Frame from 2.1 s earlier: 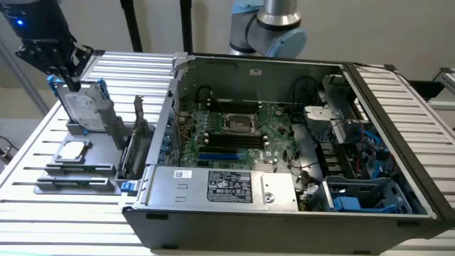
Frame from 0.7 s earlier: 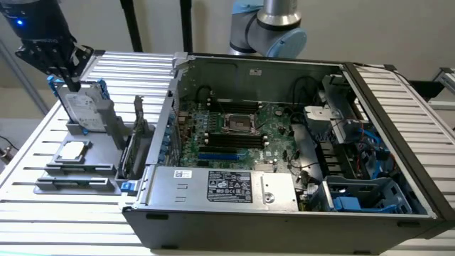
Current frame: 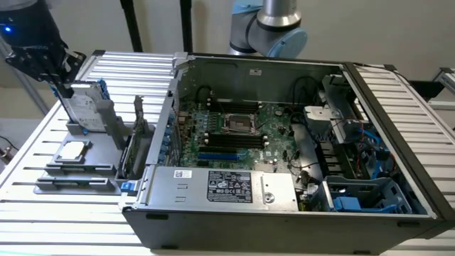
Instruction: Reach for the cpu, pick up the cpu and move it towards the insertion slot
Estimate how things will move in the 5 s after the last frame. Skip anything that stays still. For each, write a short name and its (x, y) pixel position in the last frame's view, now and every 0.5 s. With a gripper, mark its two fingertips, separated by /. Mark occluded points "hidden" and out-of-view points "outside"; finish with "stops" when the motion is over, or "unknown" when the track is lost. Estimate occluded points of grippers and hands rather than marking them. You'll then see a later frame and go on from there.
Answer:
black two-finger gripper: (66, 97)/(70, 95) (57, 100)/(62, 98) (50, 102)/(55, 99) (44, 103)/(50, 101) (42, 104)/(48, 102) (38, 104)/(51, 102) (35, 104)/(55, 104) (34, 106)/(58, 106) (33, 109)/(62, 109) (36, 112)/(63, 112) (38, 115)/(65, 115)

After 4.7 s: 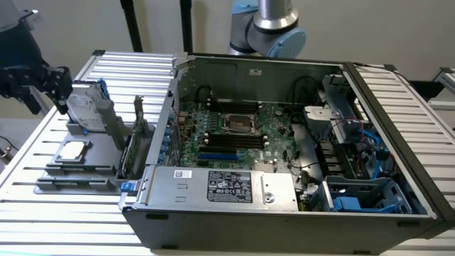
black two-finger gripper: (36, 113)/(64, 113) (38, 117)/(66, 117) (40, 120)/(68, 120) (41, 123)/(69, 123) (42, 126)/(70, 126) (43, 129)/(70, 129) (44, 133)/(71, 133) (46, 136)/(72, 136) (48, 138)/(74, 139) (50, 141)/(75, 141) (51, 143)/(76, 144)

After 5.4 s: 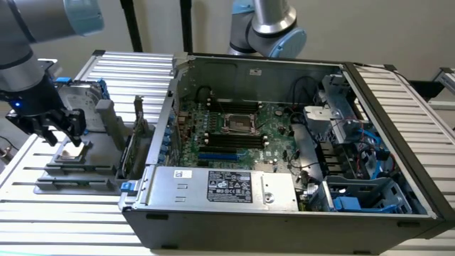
black two-finger gripper: (53, 145)/(77, 146) (53, 145)/(79, 146) (53, 146)/(80, 146) (54, 147)/(82, 148) (56, 149)/(83, 149) (57, 149)/(84, 150) (58, 150)/(84, 150) (58, 150)/(85, 151) (60, 150)/(84, 151) stops

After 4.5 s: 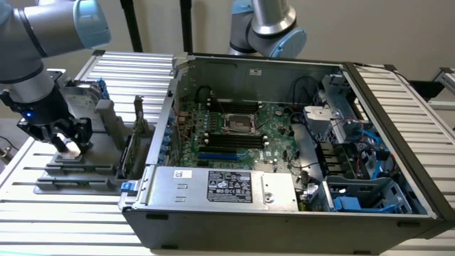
square silver CPU: (72, 149) (72, 149) (71, 148) (68, 144) (63, 137) (60, 130) (57, 123) (59, 115) (61, 107) (67, 100) (75, 93)
black two-finger gripper: (63, 151)/(83, 151) (63, 151)/(83, 151) (61, 149)/(82, 150) (58, 145)/(80, 146) (53, 138)/(76, 139) (49, 132)/(73, 133) (46, 125)/(70, 126) (47, 117)/(73, 118) (49, 108)/(76, 110) (55, 101)/(83, 103) (62, 95)/(91, 96)

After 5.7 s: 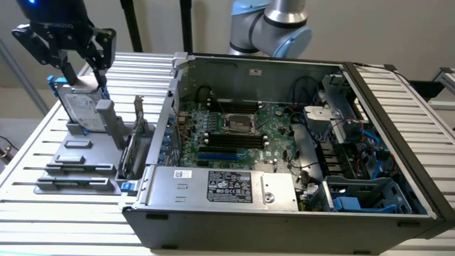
square silver CPU: (86, 84) (99, 83) (112, 82) (124, 82) (137, 79) (149, 76) (163, 74) (175, 73) (187, 72) (199, 72) (211, 71)
black two-finger gripper: (73, 85)/(102, 86) (85, 83)/(115, 85) (98, 82)/(127, 84) (111, 82)/(139, 84) (123, 79)/(152, 81) (135, 77)/(164, 78) (148, 75)/(177, 77) (161, 74)/(190, 77) (173, 74)/(201, 76) (185, 73)/(213, 75) (197, 73)/(225, 74)

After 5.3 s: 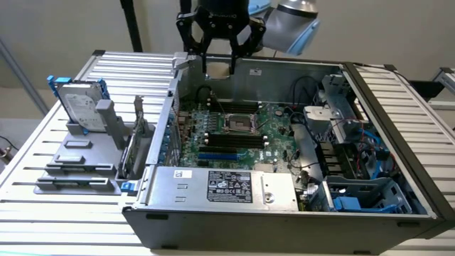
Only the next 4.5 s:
square silver CPU: (218, 70) (226, 70) (231, 70) (235, 68) (236, 67) (238, 66) (239, 64) (241, 64) stops
black two-finger gripper: (204, 73)/(232, 74) (213, 73)/(239, 74) (218, 72)/(244, 73) (221, 70)/(247, 72) (223, 69)/(249, 70) (225, 68)/(250, 69) (226, 66)/(251, 68) (228, 66)/(253, 68) (230, 66)/(254, 68) (232, 66)/(256, 68)

